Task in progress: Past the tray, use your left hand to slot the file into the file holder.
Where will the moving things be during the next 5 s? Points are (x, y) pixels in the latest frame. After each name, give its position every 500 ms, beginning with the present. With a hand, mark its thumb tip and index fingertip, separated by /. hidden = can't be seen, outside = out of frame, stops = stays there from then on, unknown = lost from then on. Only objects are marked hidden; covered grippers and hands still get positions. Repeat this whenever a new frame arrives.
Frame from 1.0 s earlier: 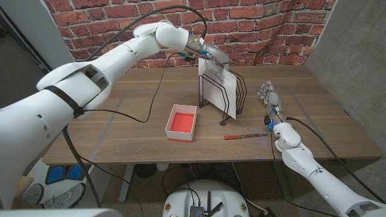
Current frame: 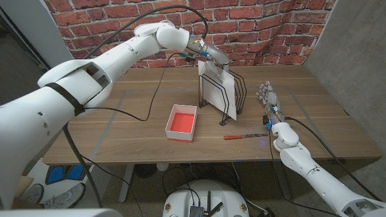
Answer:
left robot hand: (221, 82)/(226, 79) (220, 81)/(225, 78) (220, 81)/(225, 78) (219, 81)/(224, 79) (218, 81)/(224, 79) (218, 80)/(224, 78) (218, 80)/(225, 77) (217, 80)/(225, 77) (216, 80)/(225, 76) (215, 77)/(224, 73) (216, 73)/(222, 69)

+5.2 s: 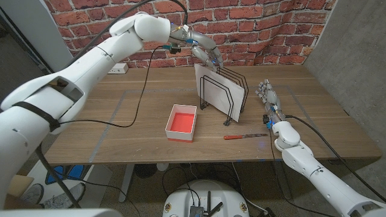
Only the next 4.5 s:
left robot hand: (216, 71)/(222, 68) (213, 67)/(219, 63) (210, 63)/(215, 58) (204, 59)/(207, 51) (196, 55)/(198, 45) (187, 54)/(190, 43) (178, 57)/(181, 47) (169, 64)/(172, 55) (159, 70)/(162, 63) (154, 74)/(157, 68)

